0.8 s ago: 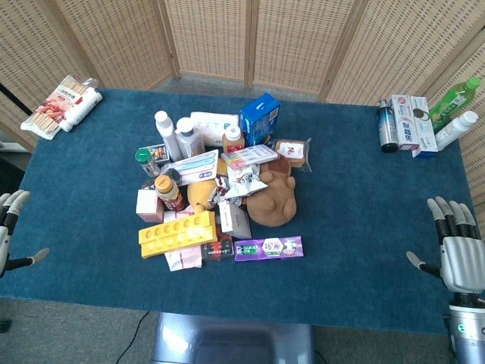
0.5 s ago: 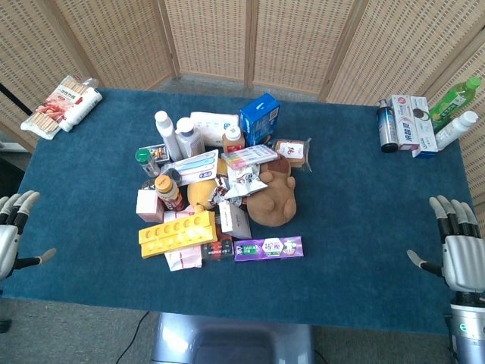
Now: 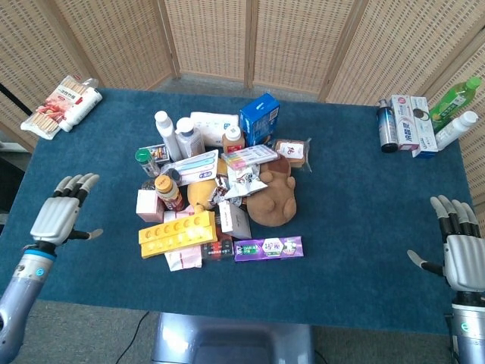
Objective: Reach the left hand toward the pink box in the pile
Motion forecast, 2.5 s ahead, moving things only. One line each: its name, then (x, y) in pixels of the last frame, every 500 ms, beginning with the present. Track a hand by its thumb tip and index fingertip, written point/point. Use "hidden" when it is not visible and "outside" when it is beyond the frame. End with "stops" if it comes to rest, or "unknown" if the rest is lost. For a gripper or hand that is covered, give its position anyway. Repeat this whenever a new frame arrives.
pink box: (150, 206) (150, 206) (150, 206) (142, 201) (122, 183) (113, 168)
left hand: (102, 231)/(99, 176) (132, 228)/(135, 175) (152, 224)/(156, 178) (148, 214)/(146, 179) (132, 197)/(128, 162) (124, 185)/(119, 148)

